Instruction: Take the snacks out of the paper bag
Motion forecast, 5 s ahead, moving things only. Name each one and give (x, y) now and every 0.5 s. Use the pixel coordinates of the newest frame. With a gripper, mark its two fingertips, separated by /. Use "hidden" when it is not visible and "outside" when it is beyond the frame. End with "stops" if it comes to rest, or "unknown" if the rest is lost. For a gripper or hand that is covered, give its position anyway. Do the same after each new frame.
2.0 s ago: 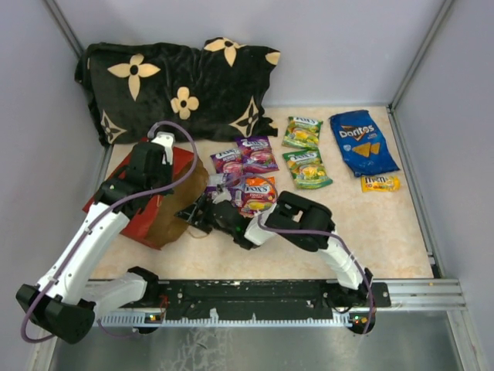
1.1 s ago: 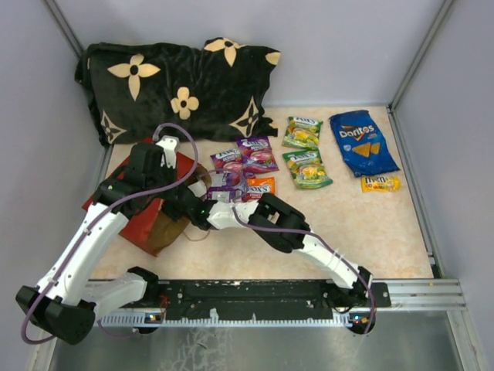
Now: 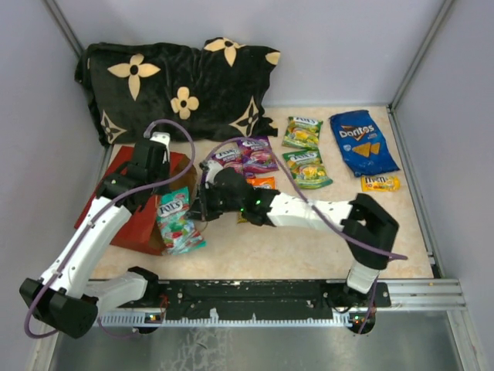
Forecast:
red paper bag: (137, 201) (141, 196) (153, 188) (152, 180) (148, 173) (133, 163) (111, 176) (105, 176) (101, 176) (90, 178) (80, 180)
teal Fox's candy packet: (178, 222) (221, 189) (240, 182) stops
robot's left gripper: (163, 183)/(163, 183) (157, 177)/(157, 177) (141, 151)/(141, 151) (136, 141)/(136, 141) (131, 137)/(131, 137) (120, 133)/(120, 133) (89, 144)/(90, 144) (62, 137)/(94, 127) (58, 109)/(94, 100) (92, 125)/(124, 119) (128, 141)/(158, 140)
robot's right gripper: (186, 215)/(186, 215) (249, 162)/(249, 161) (226, 167)/(246, 162) (199, 187)/(211, 181) (180, 190)/(186, 188) (149, 163)/(155, 160) (141, 161)/(150, 159) (142, 162)/(151, 160) (135, 151)/(143, 150) (122, 141)/(130, 137) (213, 134)/(225, 135)

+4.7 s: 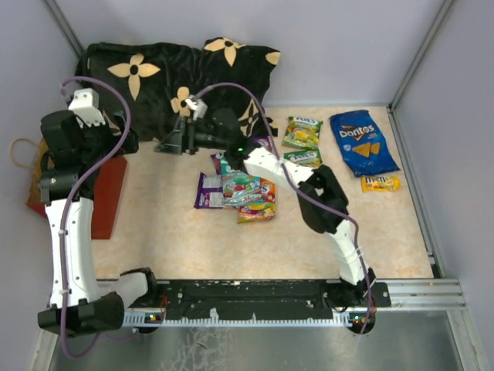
red paper bag: (80, 181) (80, 178) (80, 178) (80, 178) (83, 177) (94, 164) (97, 160) stops
teal Fox's candy packet: (241, 182) (241, 182) (241, 182) (241, 182) (241, 182) (241, 182) (241, 182) (241, 182) (241, 182) (242, 181) (257, 187)
robot's left gripper: (108, 137)/(138, 134) (109, 148)/(141, 144) (79, 139)/(109, 133) (101, 156)/(118, 152) (110, 158)/(113, 157) (122, 148)/(122, 148) (111, 140)/(134, 136) (155, 106)/(183, 107) (209, 191)/(229, 191) (218, 191)/(236, 190) (215, 175)/(233, 177)
robot's right gripper: (155, 148)/(164, 148) (217, 139)/(229, 135) (219, 157)/(231, 154) (221, 166)/(233, 164) (222, 169)/(233, 166) (222, 170)/(232, 167) (223, 171)/(236, 168) (242, 175)/(262, 175) (250, 182)/(267, 181) (249, 184)/(254, 184) (261, 168)/(262, 168)

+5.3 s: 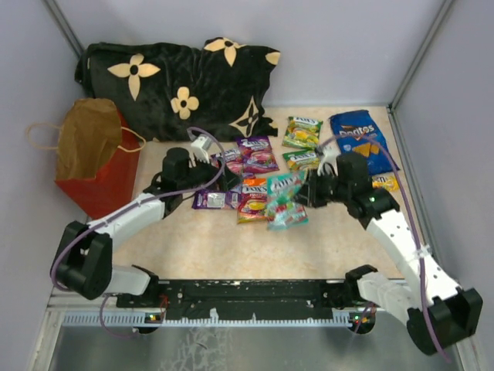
teal Fox's candy packet: (286, 200) (310, 250) (310, 250) (311, 250) (310, 238) (309, 225) (309, 222) (307, 220) (303, 218) stops
robot's left gripper: (227, 174)/(243, 179) (258, 204)/(275, 214) (282, 245)/(298, 263) (302, 242)/(318, 263) (300, 224)/(310, 248) (304, 210)/(301, 234) (310, 210)/(303, 233) (313, 211)/(302, 232) (301, 204)/(291, 227) (248, 158)/(260, 178) (234, 211)/(244, 213)
robot's right gripper: (292, 197)/(294, 197) (302, 193)/(330, 194) (319, 174)/(349, 178) (339, 165)/(369, 174) (337, 164)/(366, 173) (331, 163)/(360, 171) (329, 165)/(357, 173) (328, 165)/(356, 172) (336, 157)/(363, 167) (295, 167)/(312, 174) (275, 204)/(283, 207)

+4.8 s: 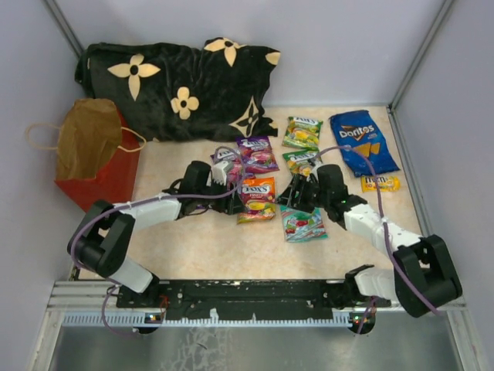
orange Fox's candy packet: (257, 199) (255, 199) (251, 200) (274, 199) (318, 195) (341, 205) (352, 214) (352, 214) (360, 216) (371, 220) (374, 221)
robot's left gripper: (236, 205)/(247, 209) (232, 211)/(241, 212) (229, 216)/(238, 217) (228, 211)/(238, 213) (236, 192)/(246, 196) (252, 211)/(260, 217) (265, 219)/(275, 230) (324, 196)/(338, 217) (348, 208)/(359, 231) (354, 215)/(367, 236) (356, 215)/(370, 236)
robot's right gripper: (276, 201)/(286, 204) (270, 208)/(278, 211) (259, 206)/(265, 208) (269, 201)/(270, 201) (317, 188)/(319, 188) (345, 194)/(352, 194) (343, 173)/(371, 179) (361, 134)/(393, 149) (366, 123)/(400, 135) (364, 123)/(398, 134) (358, 123)/(392, 133)

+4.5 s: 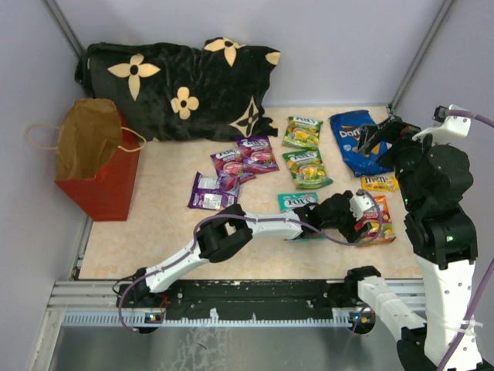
purple Fox's candy packet: (215, 191) (215, 192) (215, 193) (214, 194) (211, 197) (203, 203) (200, 205) stops
purple Fox's candy packet: (232, 167) (232, 167) (232, 167) (232, 167) (232, 167) (232, 168) (231, 168) (229, 168) (220, 168) (207, 169) (206, 170)
purple Fox's candy packet: (257, 155) (257, 155) (257, 155) (257, 155) (257, 155) (260, 156) (263, 159) (264, 161) (263, 162) (259, 163) (257, 165)
robot's left gripper: (354, 215)/(367, 236) (356, 215)/(371, 236) (306, 158)/(326, 178) (206, 161)/(230, 165) (210, 186)/(232, 187) (197, 190)/(220, 191) (201, 162)/(225, 164) (219, 164)/(240, 166) (206, 162)/(228, 167) (194, 164)/(215, 171) (189, 158)/(212, 165)
robot's right gripper: (364, 123)/(398, 134) (358, 123)/(392, 133) (350, 108)/(381, 118) (277, 139)/(301, 142) (249, 156)/(267, 155) (253, 159)/(273, 160) (254, 163)/(274, 166) (254, 166)/(275, 168) (250, 169)/(271, 170) (246, 172)/(267, 172) (243, 176)/(267, 174)

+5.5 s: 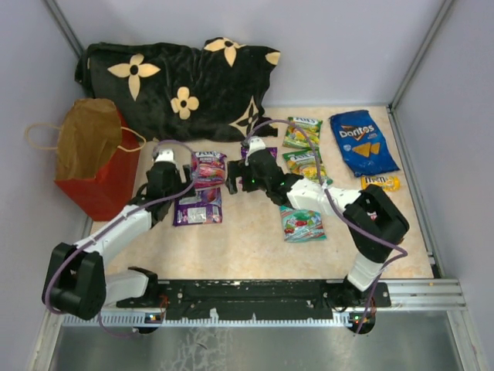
purple Fox's candy packet: (198, 206) (198, 206) (198, 206) (194, 205) (171, 212) (175, 207) (176, 205) (177, 202) (201, 208) (222, 219) (235, 225)
robot's left gripper: (168, 187)/(191, 183) (163, 203)/(177, 198) (174, 208)/(177, 206) (177, 202)/(177, 202) (170, 198)/(170, 198) (168, 194)/(168, 194) (169, 192)/(169, 192) (170, 189)/(170, 189) (165, 183)/(177, 160) (172, 155)/(189, 148) (183, 157)/(200, 155)
robot's right gripper: (227, 183)/(249, 177) (227, 198)/(249, 191) (228, 195)/(250, 187) (230, 195)/(251, 187) (212, 203)/(231, 191) (188, 228)/(201, 203) (168, 219)/(181, 197) (172, 202)/(176, 198) (199, 203)/(200, 202) (235, 206)/(235, 205) (237, 214)/(237, 214)

